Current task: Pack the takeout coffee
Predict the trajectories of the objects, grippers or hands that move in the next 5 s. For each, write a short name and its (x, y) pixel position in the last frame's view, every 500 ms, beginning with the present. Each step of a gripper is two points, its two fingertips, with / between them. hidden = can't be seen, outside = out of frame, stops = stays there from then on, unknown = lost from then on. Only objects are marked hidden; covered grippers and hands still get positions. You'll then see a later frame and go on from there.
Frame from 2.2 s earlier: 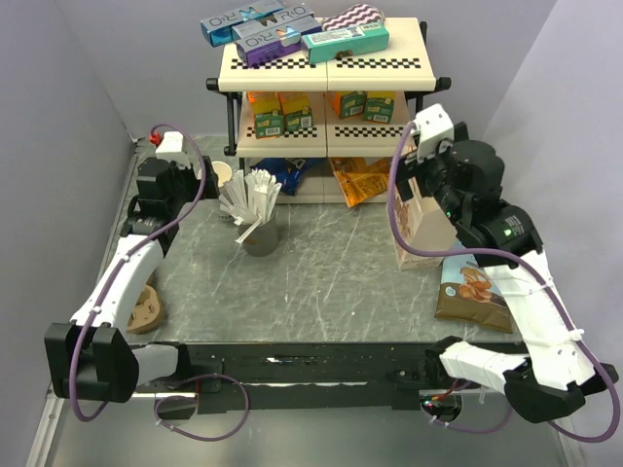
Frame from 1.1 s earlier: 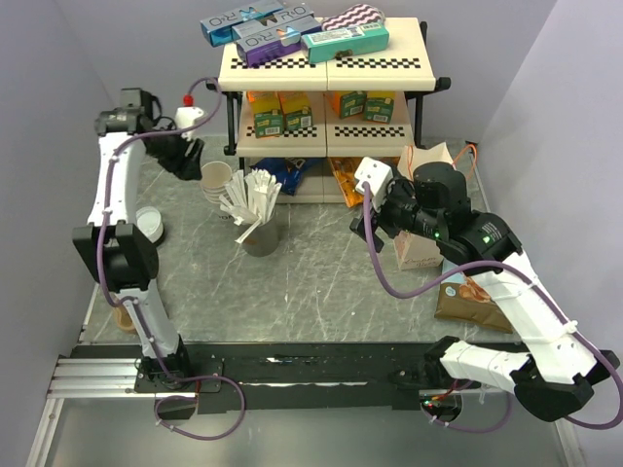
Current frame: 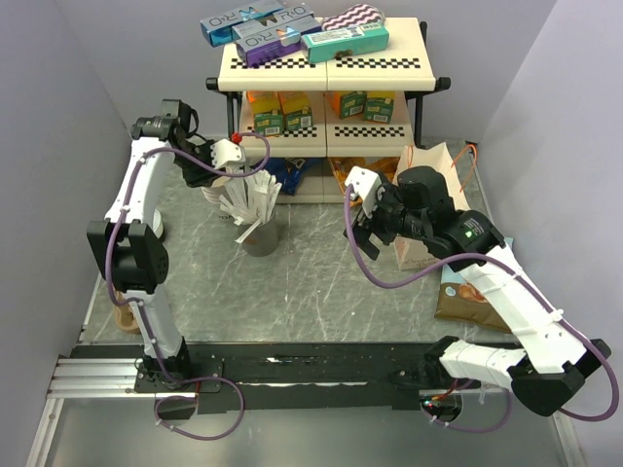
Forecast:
white paper cup: (218, 182) (216, 183) (213, 185) (208, 188) (202, 182) (195, 177) (188, 175) (183, 178) (178, 181) (182, 186) (194, 194)
stack of white paper cups: (220, 192) (218, 193) (216, 194) (211, 196) (205, 192) (199, 186) (193, 185) (189, 188) (185, 192) (189, 198) (202, 205)
robot's left gripper: (211, 175)/(212, 186) (211, 178)/(212, 188) (212, 186)/(212, 189) (208, 189)/(208, 189) (197, 182)/(197, 182) (192, 170)/(193, 171) (196, 169)/(196, 170) (189, 163)/(189, 163) (177, 168)/(177, 168) (184, 177)/(184, 177) (192, 182)/(192, 182)

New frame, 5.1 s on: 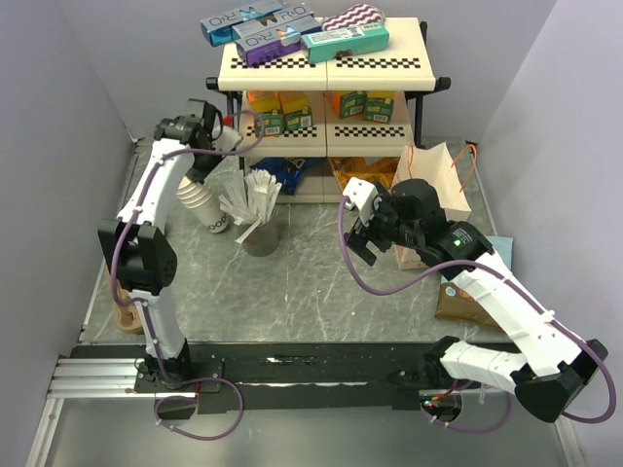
white paper cup: (196, 195) (180, 192) (182, 195) (182, 196) (181, 201) (180, 218) (179, 237) (182, 247) (188, 247) (195, 248) (200, 249)
stack of white paper cups: (203, 206) (185, 202) (186, 205) (186, 205) (186, 213) (187, 229) (187, 248) (192, 257) (198, 257) (206, 258) (211, 258)
grey holder of wrapped straws: (254, 214) (254, 214) (254, 214) (254, 214) (254, 214) (250, 212) (246, 209) (239, 206) (231, 201) (224, 197) (222, 197)
robot's left gripper: (194, 181)/(194, 181) (183, 182)/(183, 182) (190, 189)/(193, 191) (191, 192)/(193, 194) (191, 196)/(191, 196) (185, 221)/(185, 221) (188, 241)/(188, 241) (188, 241)/(188, 241) (191, 242)/(191, 242) (204, 242)/(204, 242) (210, 242)/(210, 242)
robot's right gripper: (349, 244)/(367, 212) (349, 246)/(367, 213) (349, 246)/(367, 214) (349, 246)/(367, 213) (340, 241)/(358, 210) (287, 231)/(310, 217) (272, 245)/(280, 241) (251, 230)/(257, 227) (243, 239)/(265, 234) (223, 236)/(242, 237) (215, 239)/(233, 243)

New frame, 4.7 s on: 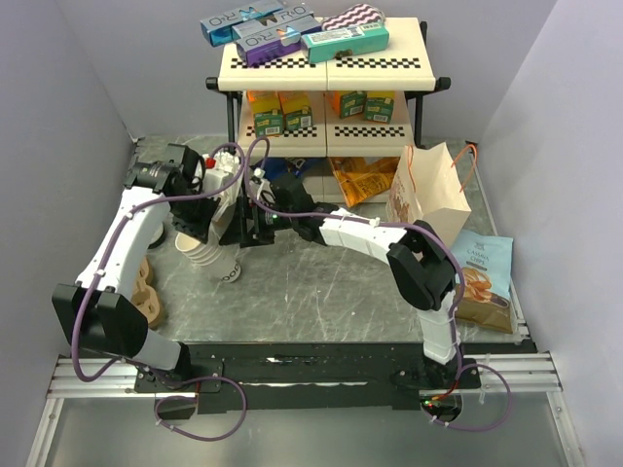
white paper cup: (199, 249) (201, 249) (200, 249) (196, 245) (195, 232) (193, 219) (202, 181) (276, 242) (302, 250) (304, 257) (305, 257)
robot's left gripper: (207, 241)/(207, 241) (211, 242)/(211, 242) (212, 243)/(212, 243) (210, 241)/(210, 241) (203, 226)/(203, 226) (190, 218)/(190, 218) (176, 194)/(176, 194) (291, 239)/(291, 239) (307, 249)/(307, 249) (310, 254)/(311, 259) (271, 203)/(282, 229)
robot's right gripper: (220, 243)/(239, 245) (213, 238)/(232, 243) (213, 241)/(231, 247) (216, 243)/(235, 250) (219, 243)/(238, 247) (222, 242)/(241, 244) (232, 235)/(248, 231) (355, 175)/(381, 164) (375, 186)/(403, 181) stops

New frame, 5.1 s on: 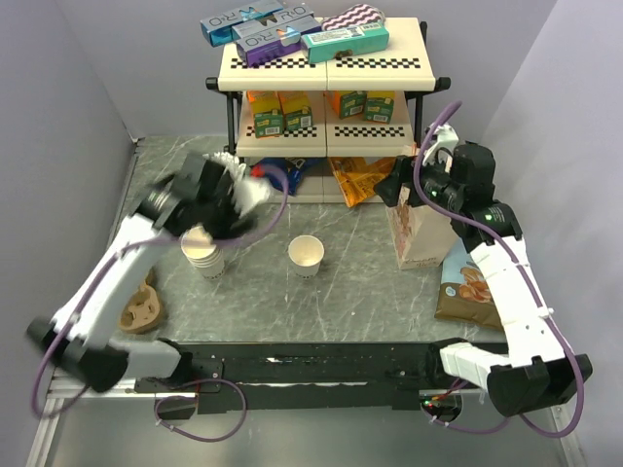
stack of white paper cups: (203, 252) (203, 252) (201, 251) (198, 249) (195, 245) (192, 241) stops
robot's left gripper: (223, 210)/(237, 238) (234, 265)/(230, 288) (227, 266)/(219, 287) (218, 255)/(211, 275) (218, 241)/(213, 260) (244, 230)/(241, 252) (156, 154)/(181, 167) (125, 197)/(141, 195) (155, 214)/(165, 214) (156, 216)/(164, 216) (159, 218)/(164, 219)

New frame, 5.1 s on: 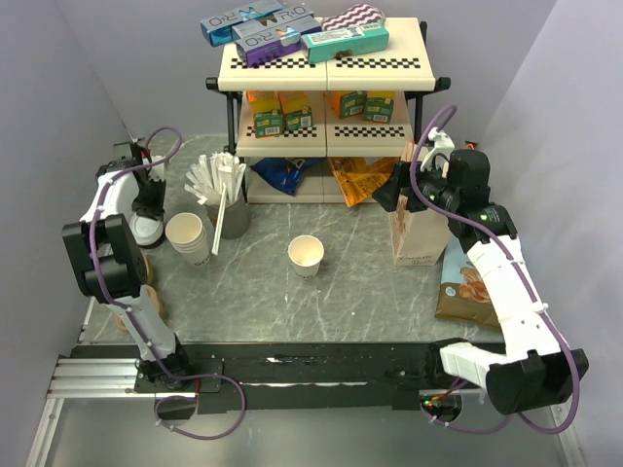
white plastic cup lid: (146, 224) (146, 224) (146, 224) (146, 224) (146, 225) (143, 223) (133, 211) (127, 224) (141, 231) (145, 206) (217, 209)
robot's left gripper: (159, 218)/(163, 219) (159, 217)/(162, 218) (161, 218)/(161, 218) (156, 217)/(162, 217) (160, 218)/(164, 219) (162, 219)/(162, 219) (146, 206)/(146, 206) (145, 218)/(145, 218) (158, 229)/(158, 229) (150, 189)/(150, 189) (201, 171)/(201, 171)

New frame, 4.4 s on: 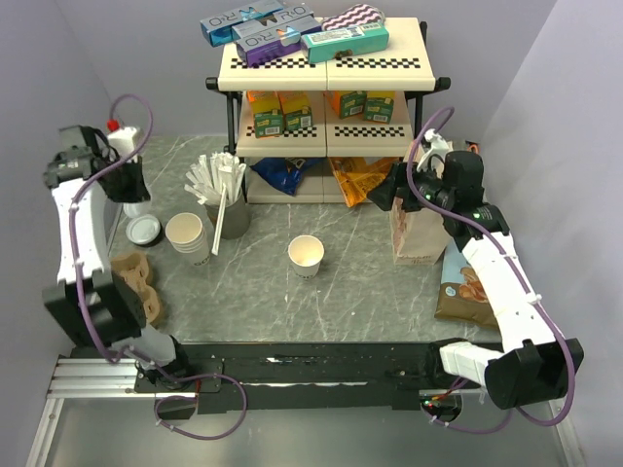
white plastic cup lid: (137, 205) (210, 208) (282, 211) (308, 220) (312, 225) (314, 235) (315, 243) (314, 246) (311, 244) stops
paper bag with orange handles: (426, 205) (426, 205) (426, 205) (426, 205) (429, 204) (453, 199) (468, 210) (449, 215) stops
robot's left gripper: (150, 197)/(150, 197) (188, 168)/(188, 168) (285, 214)/(285, 214) (300, 220)/(300, 220) (306, 225)/(306, 225) (307, 235)/(307, 235) (309, 242)/(309, 242) (305, 240)/(305, 240) (300, 239)/(300, 239) (296, 240)/(297, 239) (293, 239)/(296, 239)
robot's right gripper: (369, 193)/(395, 191) (370, 192)/(395, 186) (340, 216)/(357, 194) (344, 242)/(362, 225) (375, 244)/(392, 229) (379, 242)/(398, 225) (343, 257)/(354, 237) (331, 261)/(336, 238) (316, 254)/(322, 232) (309, 247)/(317, 225) (305, 247)/(313, 224)

